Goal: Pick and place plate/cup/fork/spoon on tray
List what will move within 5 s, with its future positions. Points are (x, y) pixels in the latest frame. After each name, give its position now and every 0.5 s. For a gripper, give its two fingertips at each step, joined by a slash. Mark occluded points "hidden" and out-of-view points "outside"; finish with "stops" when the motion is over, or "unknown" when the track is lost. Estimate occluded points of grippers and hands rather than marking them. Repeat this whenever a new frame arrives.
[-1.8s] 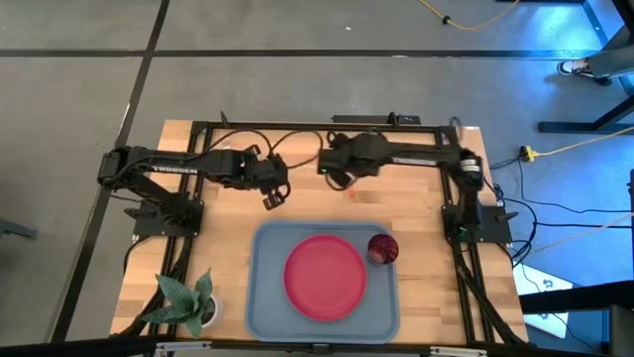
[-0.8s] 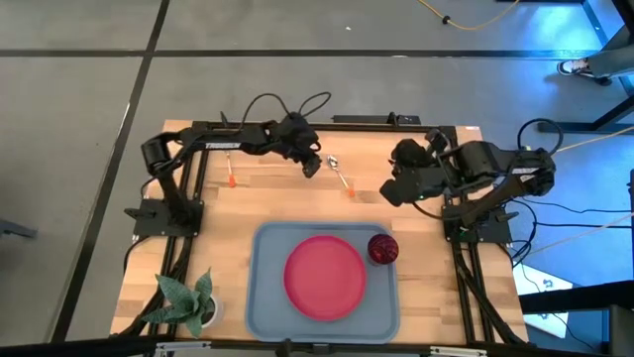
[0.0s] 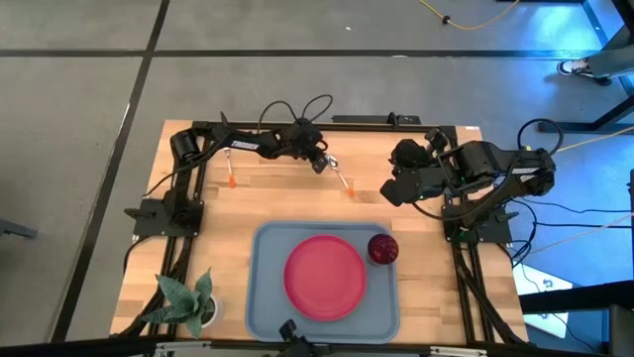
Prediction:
robot's left gripper: (324, 151)/(327, 154) (335, 162)/(337, 166) (335, 171)/(339, 173) (335, 180)/(339, 181) (339, 177)/(344, 177) (342, 181)/(345, 182) (344, 189)/(346, 193) (343, 172)/(342, 177) (341, 164)/(339, 168) (342, 163)/(340, 167) (344, 170)/(341, 174)
robot's right gripper: (390, 161)/(395, 155) (390, 159)/(395, 154) (391, 158)/(395, 152) (391, 176)/(394, 169) (397, 205)/(398, 197) (399, 204)/(400, 196) (398, 201)/(401, 194) (406, 194)/(410, 187) (414, 183)/(417, 176) stops

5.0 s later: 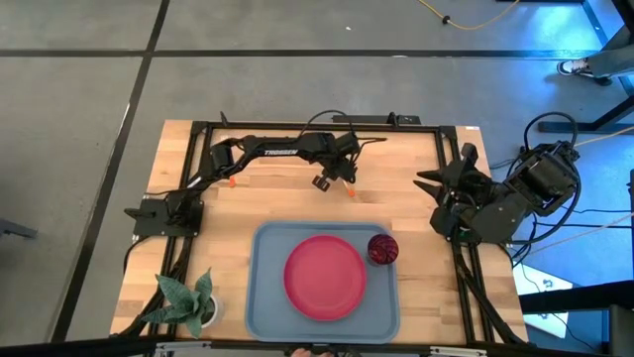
robot's left gripper: (344, 170)/(341, 174) (343, 170)/(343, 174) (344, 176)/(347, 178) (345, 180)/(349, 182) (344, 171)/(347, 173) (328, 146)/(332, 149) (307, 134)/(311, 136) (268, 117)/(272, 120) (258, 113)/(262, 116) stops
robot's right gripper: (415, 182)/(418, 175) (415, 182)/(418, 175) (415, 182)/(418, 175) (415, 184)/(418, 177) (410, 169)/(414, 164) (405, 147)/(410, 143) (361, 149)/(365, 145) (339, 158)/(343, 155) (337, 168)/(341, 166) (346, 168)/(350, 165) (346, 172)/(350, 169)

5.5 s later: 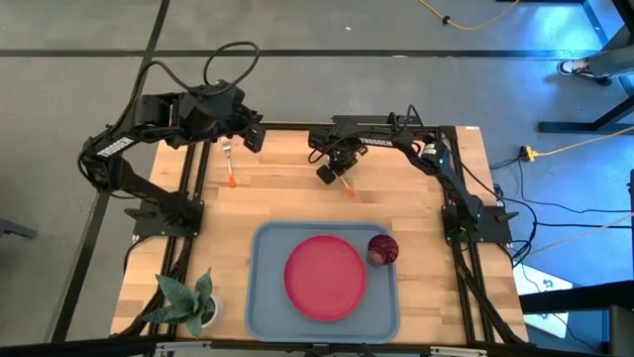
robot's left gripper: (258, 112)/(262, 116) (258, 112)/(262, 116) (258, 112)/(262, 116) (253, 117)/(257, 120) (291, 134)/(295, 135) (307, 161)/(310, 163) (312, 162)/(315, 163) (314, 165)/(318, 167) (315, 164)/(318, 166) (317, 168)/(318, 168) (318, 169)/(318, 169)
robot's right gripper: (342, 173)/(346, 171) (335, 175)/(339, 172) (324, 177)/(328, 175) (322, 155)/(326, 152) (353, 116)/(357, 111) (372, 114)/(375, 110) stops

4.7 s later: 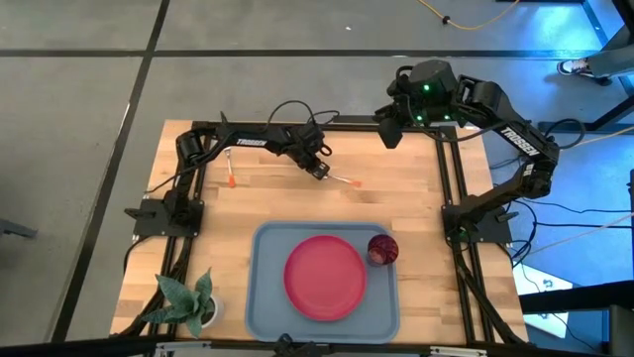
metal spoon with orange handle: (339, 178) (335, 172) (319, 168) (308, 189) (292, 210) (258, 261) (253, 274) (267, 278) (281, 283) (280, 282) (283, 273)
robot's left gripper: (318, 168)/(318, 168) (318, 163)/(318, 163) (305, 149)/(305, 149) (296, 166)/(296, 166) (283, 185)/(283, 185) (249, 234)/(249, 234) (259, 246)/(259, 246) (269, 254)/(269, 254) (284, 256)/(284, 256) (284, 254)/(284, 254) (287, 247)/(286, 248)

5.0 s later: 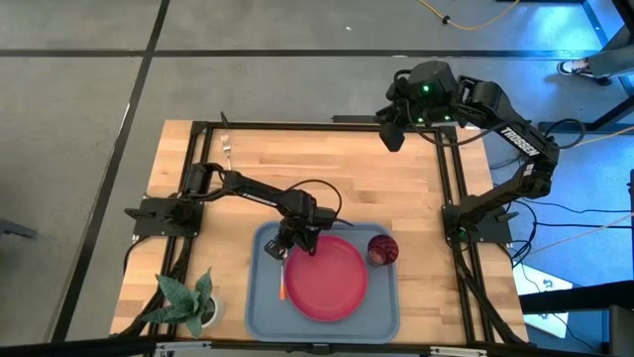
robot's left gripper: (287, 247)/(286, 248) (290, 244)/(288, 246) (291, 220)/(291, 222) (266, 155)/(269, 157) (241, 156)/(244, 157) (232, 158)/(235, 158) (230, 160)/(232, 160) (225, 163)/(228, 163) (228, 161)/(230, 160) (228, 163)/(230, 163) (230, 166)/(231, 166)

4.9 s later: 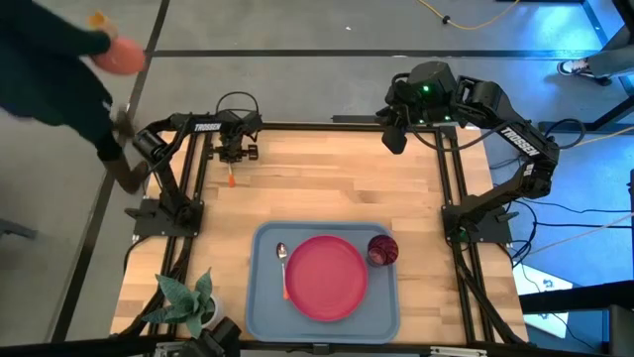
metal fork with orange handle: (229, 162) (233, 165) (235, 176) (241, 190) (245, 216) (253, 243) (261, 270) (265, 281) stops
robot's left gripper: (230, 165)/(231, 165) (232, 164)/(232, 164) (237, 173)/(237, 173) (242, 187)/(242, 187) (245, 212)/(245, 212) (258, 246)/(258, 246) (265, 271)/(265, 271) (266, 273)/(268, 274) (270, 256)/(273, 256) (254, 242)/(256, 244) (254, 248)/(254, 248)
robot's right gripper: (374, 121)/(377, 115) (374, 121)/(377, 115) (374, 121)/(377, 115) (374, 121)/(377, 115) (374, 121)/(377, 115) (374, 121)/(377, 115) (374, 121)/(377, 115) (374, 121)/(377, 115) (377, 120)/(380, 114) (404, 164)/(404, 161) (408, 222)/(408, 222)

